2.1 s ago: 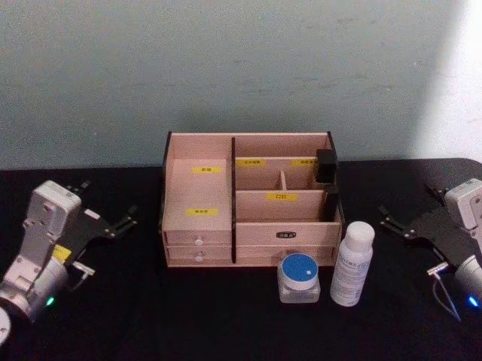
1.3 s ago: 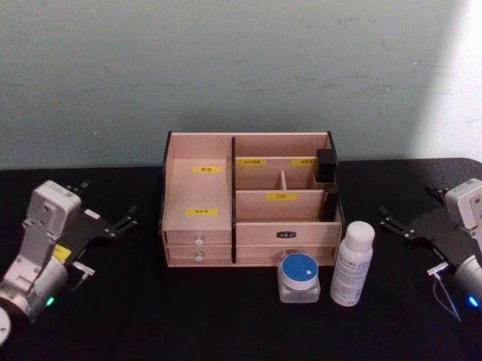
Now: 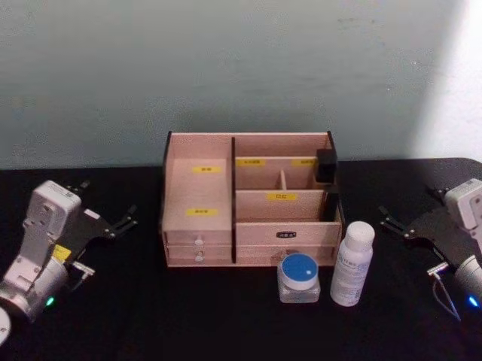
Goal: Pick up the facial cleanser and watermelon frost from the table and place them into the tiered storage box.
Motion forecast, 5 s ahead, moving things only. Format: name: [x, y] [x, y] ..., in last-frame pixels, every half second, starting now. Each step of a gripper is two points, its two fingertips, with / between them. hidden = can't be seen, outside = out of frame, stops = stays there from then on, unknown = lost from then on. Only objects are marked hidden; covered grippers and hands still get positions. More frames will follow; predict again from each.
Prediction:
robot's right gripper: [384, 207]/[428, 183] [384, 207]/[428, 183] [384, 207]/[428, 183] [384, 207]/[428, 183] [384, 208]/[428, 184] [391, 223]/[434, 198] [394, 258]/[435, 228] [383, 296]/[418, 261] [364, 302]/[397, 268] [344, 286]/[377, 254] [335, 269]/[368, 239]

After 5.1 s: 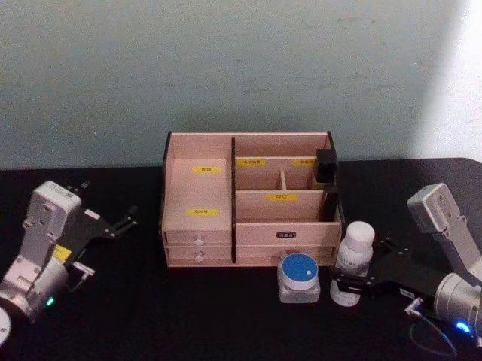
white bottle: [352, 265] [352, 265] [352, 264] [355, 262] [359, 260] [339, 226] [319, 191] [297, 170] [276, 148] [270, 146] [268, 152]
robot's right gripper: [334, 268]/[368, 239] [329, 266]/[363, 237] [331, 263]/[360, 239] [335, 259]/[356, 242] [340, 256]/[360, 239] [327, 228]/[348, 210] [298, 189]/[319, 171] [270, 152]/[290, 135] [257, 145]/[277, 130] [251, 141]/[271, 126] [249, 149]/[269, 134]

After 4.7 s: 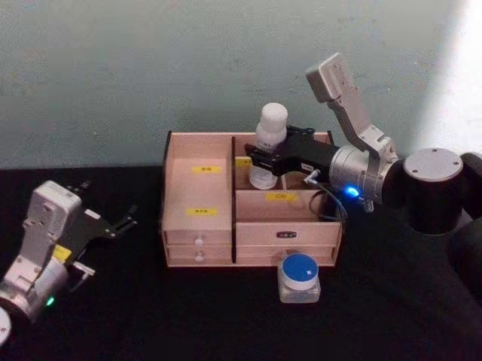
white bottle: [268, 147] [267, 156] [267, 169] [267, 172] [266, 174] stops
robot's right gripper: [250, 145]/[270, 129] [249, 154]/[269, 139] [250, 168]/[269, 153] [249, 171]/[268, 157] [245, 174]/[272, 153] [243, 176]/[275, 152] [251, 167]/[284, 141] [285, 207]/[316, 177] [302, 258]/[326, 219] [305, 283]/[328, 245] [305, 290]/[328, 253]

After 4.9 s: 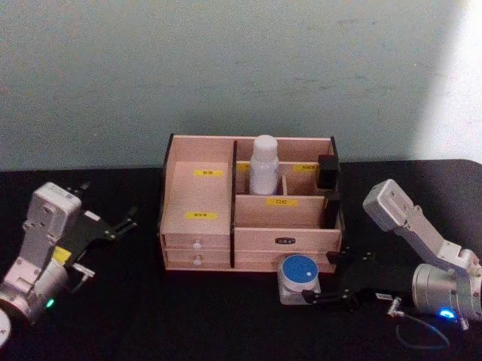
clear jar with blue lid: [299, 279] [299, 279] [299, 279] [299, 279] [299, 279] [299, 279] [298, 274] [284, 248] [261, 220] [237, 198] [219, 185]
robot's right gripper: [306, 289]/[329, 252] [297, 289]/[321, 253] [288, 285]/[311, 250] [285, 282]/[309, 247] [287, 278]/[306, 250] [288, 277]/[305, 252] [289, 277]/[305, 251] [281, 248]/[296, 220] [250, 207]/[266, 179] [222, 186]/[240, 161] [203, 179]/[221, 153]

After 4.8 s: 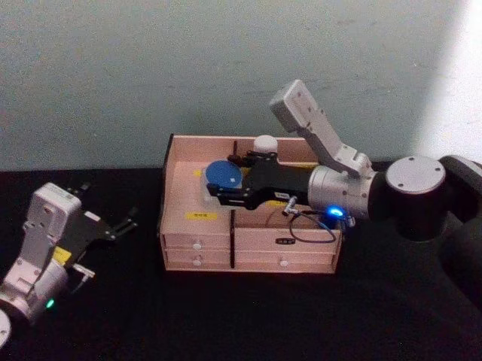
clear jar with blue lid: [222, 185] [215, 185] [208, 184] [201, 185] stops
robot's right gripper: [211, 181]/[230, 156] [193, 176]/[212, 151] [190, 181]/[208, 157] [191, 182]/[209, 158] [188, 186]/[212, 155] [188, 187]/[213, 153] [192, 179]/[218, 145] [229, 203]/[254, 166] [289, 218]/[315, 184] [335, 176]/[373, 152] [361, 163]/[405, 148]

